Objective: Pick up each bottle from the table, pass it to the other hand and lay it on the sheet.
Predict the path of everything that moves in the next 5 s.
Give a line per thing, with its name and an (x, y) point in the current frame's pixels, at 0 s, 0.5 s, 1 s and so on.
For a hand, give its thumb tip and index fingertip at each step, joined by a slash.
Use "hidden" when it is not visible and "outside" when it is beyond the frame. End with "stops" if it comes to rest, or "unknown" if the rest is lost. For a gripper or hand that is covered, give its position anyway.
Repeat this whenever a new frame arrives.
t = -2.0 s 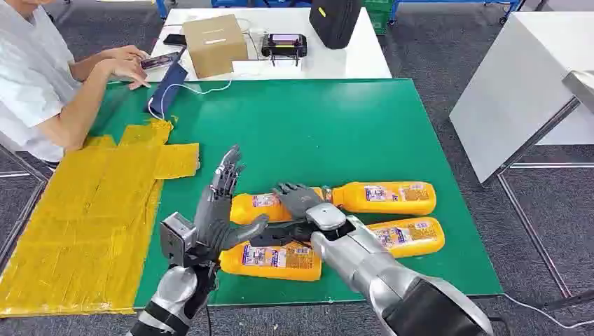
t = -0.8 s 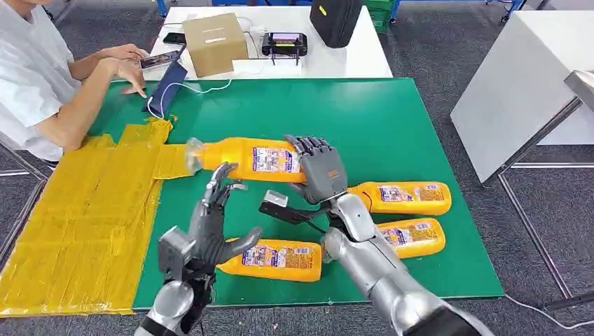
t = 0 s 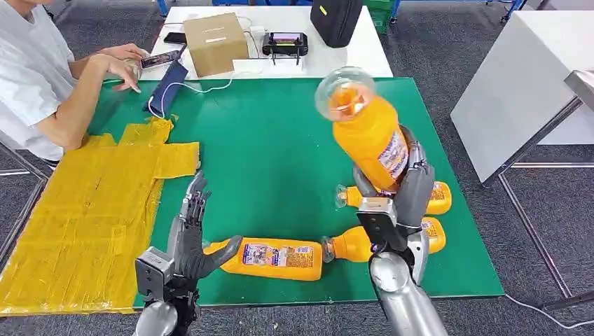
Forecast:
orange detergent bottle: (369, 135) (309, 166) (248, 197) (212, 216) (214, 217) (216, 217) (216, 215) (200, 198) (138, 166) (130, 171) (125, 174)
left robot hand: (239, 239)/(201, 174) (237, 239)/(200, 171) (236, 238)/(199, 169) (235, 237)/(200, 169) (236, 237)/(204, 174) (237, 236)/(209, 178) (238, 234)/(210, 177) (224, 217)/(203, 164) (162, 186)/(171, 139) (157, 187)/(161, 142) (153, 188)/(158, 145)
right robot hand: (356, 169)/(402, 127) (313, 200)/(340, 157) (269, 230)/(278, 186) (243, 249)/(241, 204) (244, 250)/(241, 205) (245, 250)/(241, 205) (243, 252)/(241, 202) (240, 254)/(251, 185) (269, 232)/(299, 159) (272, 230)/(306, 156) (274, 229)/(312, 154)
human hand on the right: (117, 88)/(140, 91) (118, 90)/(141, 93) (118, 92)/(142, 95) (119, 94)/(144, 95) (118, 95)/(146, 93) (118, 95)/(148, 90) (135, 71)/(149, 66) (148, 74)/(158, 62) (151, 74)/(163, 60) (149, 71)/(161, 57) (147, 58)/(156, 39)

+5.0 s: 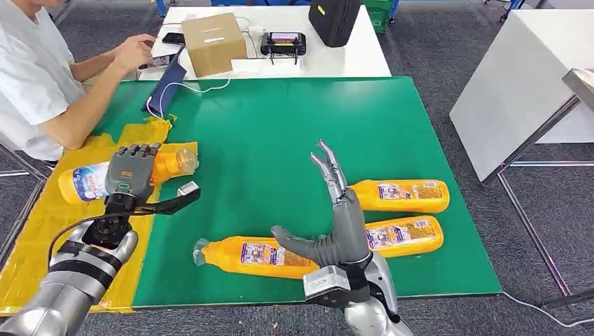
orange detergent bottle: (125, 174) (126, 180) (127, 193) (127, 198) (126, 196) (140, 160) (175, 76) (198, 69) (207, 71) stops
orange detergent bottle: (262, 258) (262, 258) (262, 258) (262, 258) (262, 258) (261, 254) (261, 244) (262, 234) (263, 230) (267, 222) (320, 180)
left robot hand: (153, 188)/(158, 145) (155, 192)/(157, 151) (158, 202)/(156, 166) (169, 202)/(166, 170) (183, 190)/(157, 154) (186, 183)/(122, 134) (190, 189)/(122, 130) (196, 192)/(129, 130) (199, 193)/(132, 129) (206, 195)/(141, 133) (239, 229)/(194, 153)
right robot hand: (274, 229)/(312, 154) (270, 233)/(297, 161) (262, 244)/(262, 181) (265, 252)/(252, 194) (271, 260)/(255, 204) (270, 264)/(255, 211) (273, 264)/(264, 216) (280, 257)/(270, 213) (283, 253)/(272, 212) (282, 248)/(279, 205) (312, 211)/(346, 172)
human hand on the right: (147, 58)/(156, 39) (144, 58)/(152, 40) (140, 63)/(153, 48) (82, 101)/(93, 87) (44, 166)/(45, 169) (125, 164)/(127, 183) (183, 92)/(198, 101) (172, 84)/(182, 92) (156, 77)/(168, 76) (150, 69)/(164, 62) (148, 68)/(161, 60)

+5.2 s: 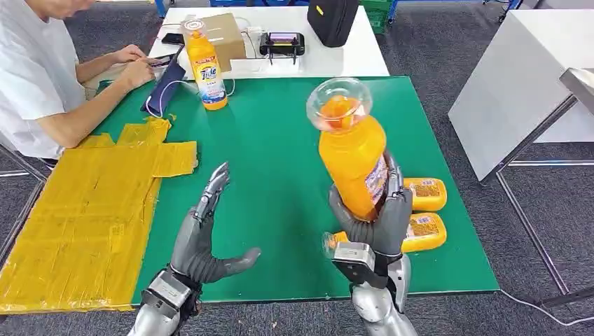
orange detergent bottle: (354, 156) (356, 151) (316, 164) (277, 176) (280, 176) (294, 170) (326, 158) (301, 178) (262, 205) (239, 221) (239, 222)
left robot hand: (258, 251)/(226, 164) (265, 262)/(240, 171) (263, 259)/(239, 166) (261, 257)/(239, 161) (262, 251)/(242, 163) (264, 245)/(245, 167) (263, 245)/(242, 161) (259, 242)/(239, 157) (255, 239)/(235, 154) stops
right robot hand: (332, 188)/(387, 153) (331, 189)/(386, 154) (305, 204)/(342, 162) (279, 218)/(299, 170) (284, 217)/(306, 167) (295, 210)/(324, 161) (317, 197)/(356, 153) (299, 213)/(329, 167) (271, 235)/(287, 186) (255, 249)/(261, 196) (255, 249)/(260, 196)

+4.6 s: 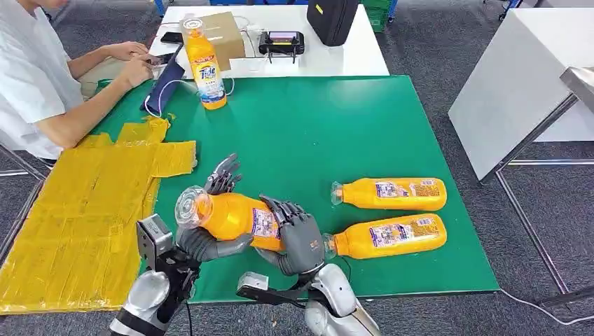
orange detergent bottle: (239, 221) (239, 222) (241, 220) (246, 216) (225, 203) (198, 188) (167, 181) (135, 176) (125, 195) (129, 199) (132, 198)
left robot hand: (251, 237)/(235, 155) (251, 237)/(235, 156) (251, 230)/(233, 175) (256, 226)/(233, 175) (246, 211)/(225, 168) (233, 192)/(215, 161) (209, 189)/(199, 160) (182, 189)/(182, 161) (170, 203)/(172, 176) (178, 209)/(177, 174) (185, 212)/(182, 171)
right robot hand: (255, 249)/(261, 196) (255, 249)/(260, 197) (254, 249)/(262, 198) (262, 246)/(271, 193) (278, 229)/(309, 175) (297, 210)/(355, 153) (304, 210)/(370, 146) (309, 214)/(377, 143) (313, 215)/(381, 142) (314, 214)/(376, 141) (315, 213)/(369, 142)
human hand on the left: (138, 54)/(148, 51) (138, 54)/(148, 51) (138, 54)/(148, 51) (138, 54)/(148, 51) (130, 47)/(140, 45) (119, 38)/(128, 37) (108, 32)/(117, 29) (97, 26)/(105, 22) (116, 45)/(125, 42) (132, 53)/(142, 49) (140, 56)/(150, 53)

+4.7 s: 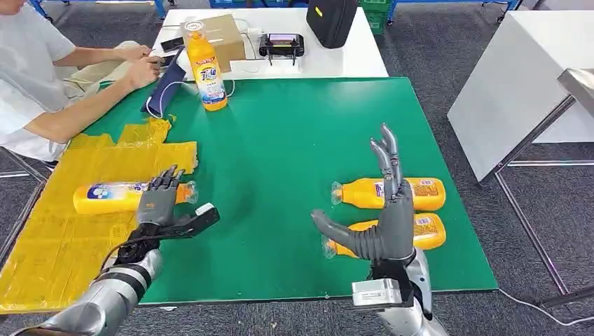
orange detergent bottle: (389, 236) (389, 236) (389, 236) (389, 236) (391, 237) (392, 238) (389, 235) (385, 223) (386, 224) (365, 192) (359, 156)
orange detergent bottle: (392, 194) (392, 194) (392, 194) (392, 194) (396, 195) (396, 195) (396, 193) (390, 182) stops
left robot hand: (184, 210)/(183, 171) (186, 213)/(182, 171) (188, 216)/(181, 171) (193, 221)/(182, 172) (214, 232)/(184, 173) (223, 234)/(191, 171) (229, 231)/(199, 164) (234, 227)/(205, 164) (234, 227)/(206, 164) (235, 237)/(205, 174) (253, 234)/(230, 167)
right robot hand: (315, 213)/(373, 141) (315, 213)/(367, 143) (315, 213)/(361, 145) (327, 220)/(365, 154) (395, 252)/(406, 198) (407, 257)/(414, 208) (401, 252)/(401, 204) (394, 242)/(388, 205) (395, 244)/(389, 206) (372, 221)/(379, 176) (342, 185)/(380, 161)
human hand on the right: (150, 66)/(162, 58) (150, 65)/(160, 58) (149, 64)/(159, 58) (148, 64)/(157, 57) (146, 63)/(154, 56) (145, 62)/(151, 52) (144, 63)/(147, 56) (145, 68)/(151, 61) (146, 69)/(152, 61) (131, 58)/(135, 45) (115, 174)/(109, 192)
human hand on the left: (140, 57)/(151, 52) (139, 56)/(150, 54) (139, 54)/(148, 56) (138, 54)/(147, 58) (138, 55)/(148, 58) (143, 53)/(151, 57) (141, 57)/(149, 60) (143, 60)/(152, 63) (140, 58)/(151, 63) (137, 62)/(146, 68) (144, 64)/(137, 75)

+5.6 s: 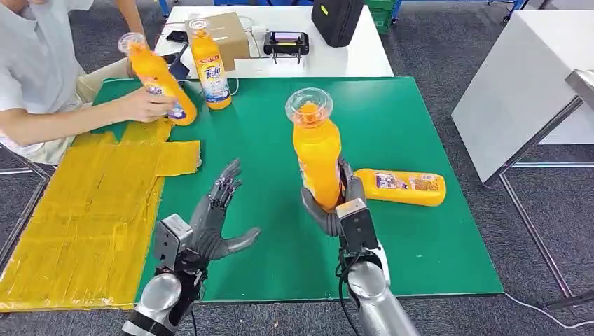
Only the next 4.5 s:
orange detergent bottle: (161, 81) (193, 84) stops
orange detergent bottle: (317, 153) (313, 155) (229, 209) (229, 213) (230, 213) (230, 213) (230, 213) (230, 213) (230, 213) (222, 192)
left robot hand: (259, 230)/(239, 160) (258, 229)/(239, 160) (257, 231)/(236, 157) (255, 234)/(236, 162) (255, 236)/(236, 164) (255, 236)/(236, 165) (255, 236)/(237, 167) (255, 235)/(246, 188) (255, 234)/(246, 188) (249, 210)/(215, 171)
right robot hand: (303, 189)/(340, 159) (299, 191)/(334, 161) (243, 243)/(251, 200) (242, 245)/(249, 202) (242, 247)/(249, 204) (242, 247)/(249, 204) (242, 247)/(250, 204) (243, 247)/(251, 205) (243, 247)/(251, 205) (251, 241)/(278, 174)
human hand on the right: (160, 92)/(176, 101) (170, 94)/(177, 103) (141, 65)/(150, 59) (146, 65)/(160, 58) (147, 63)/(160, 57) (147, 63)/(160, 56) (148, 63)/(161, 56) (146, 62)/(156, 56) (140, 59)/(145, 51) (145, 59)/(153, 53)
human hand on the left: (142, 62)/(135, 74) (144, 63)/(135, 76) (142, 57)/(130, 64) (142, 55)/(130, 63) (142, 55)/(128, 61) (142, 55)/(128, 61) (141, 54)/(125, 61) stops

